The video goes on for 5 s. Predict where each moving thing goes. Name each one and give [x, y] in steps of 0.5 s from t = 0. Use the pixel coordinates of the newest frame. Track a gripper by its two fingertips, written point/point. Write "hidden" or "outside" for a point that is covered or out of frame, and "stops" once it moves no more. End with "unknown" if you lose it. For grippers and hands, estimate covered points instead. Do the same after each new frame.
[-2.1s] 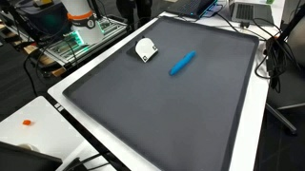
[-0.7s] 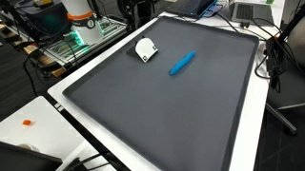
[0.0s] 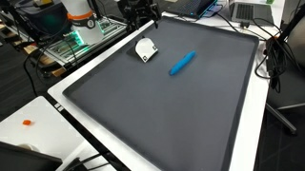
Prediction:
white dough scraper: [146, 49] [146, 49] [146, 49] [146, 49] [146, 49] [146, 49] [146, 49] [148, 49] [149, 49] [159, 42] [171, 33]
gripper: [139, 29]/[156, 28] [138, 35]/[154, 38] [137, 39]/[153, 42] [139, 40]/[153, 43] [140, 42]/[155, 45] [143, 45]/[155, 47] [146, 47]/[155, 48] [150, 48]/[153, 49] [153, 48]/[153, 48] [158, 43]/[159, 43] [168, 31]/[168, 31]

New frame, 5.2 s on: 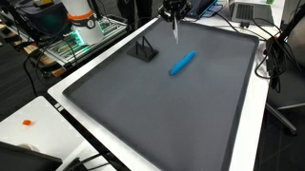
white dough scraper: [176, 30] [182, 34] [188, 39] [192, 42] [194, 47] [194, 49] [193, 50] [192, 51] [189, 50] [186, 48] [186, 47]
gripper: [174, 29]/[174, 29] [183, 34]/[183, 33] [184, 39]/[184, 39] [188, 43]/[189, 43] [190, 48]/[190, 47] [190, 49]/[190, 49] [189, 51]/[189, 51] [188, 52]/[189, 51] [185, 50]/[186, 50] [182, 49]/[182, 48] [184, 44]/[184, 43]

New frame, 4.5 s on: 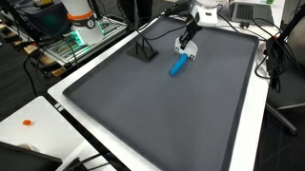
white dough scraper: [186, 48] [186, 47] [187, 46] [187, 46] [186, 48] [185, 50] [185, 52] [185, 53] [184, 53] [184, 54] [181, 53]
gripper: [182, 49]/[182, 48] [183, 44]/[184, 44] [185, 42]/[185, 42] [182, 46]/[183, 46] [181, 48]/[182, 48] [181, 50]/[181, 50] [181, 52]/[181, 52] [181, 54]/[181, 54] [181, 54]/[181, 54] [180, 54]/[180, 54] [177, 53]/[177, 53]

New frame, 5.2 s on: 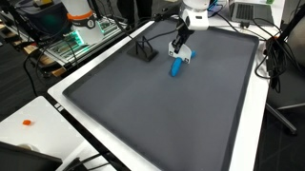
white dough scraper: [180, 52] [179, 49] [183, 44] [183, 47] [182, 50] [182, 53] [182, 55] [182, 57] [180, 58] [178, 58] [176, 57]
gripper: [176, 53]/[176, 52] [176, 50]/[176, 50] [179, 45]/[180, 44] [178, 47]/[178, 47] [177, 51]/[178, 50] [177, 55]/[178, 54] [178, 57]/[178, 56] [178, 59]/[178, 58] [177, 59]/[177, 58] [174, 59]/[174, 58] [172, 57]/[172, 57]

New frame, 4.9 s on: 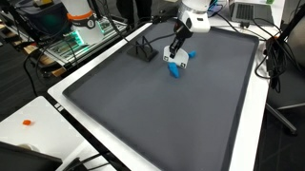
white dough scraper: [176, 57] [178, 56] [180, 54] [182, 53] [182, 57] [182, 60] [181, 62] [179, 64] [175, 65] [171, 66] [171, 58]
gripper: [172, 58]/[172, 57] [175, 53]/[175, 53] [176, 52]/[177, 52] [178, 56]/[178, 55] [178, 60]/[178, 59] [178, 63]/[178, 63] [176, 65]/[176, 65] [175, 66]/[175, 66] [173, 67]/[173, 67] [166, 67]/[167, 67] [166, 61]/[166, 61]

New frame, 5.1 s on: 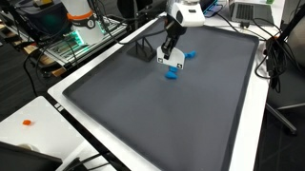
white dough scraper: [171, 57] [165, 45] [158, 37] [153, 39] [150, 41] [149, 43] [149, 46] [149, 49] stops
gripper: [166, 59]/[166, 59] [162, 43]/[163, 43] [155, 34]/[156, 34] [153, 36]/[154, 36] [151, 39]/[152, 39] [151, 41]/[152, 41] [152, 44]/[152, 44] [153, 47]/[153, 47] [152, 48]/[153, 48] [151, 47]/[155, 48] [147, 42]/[161, 44]

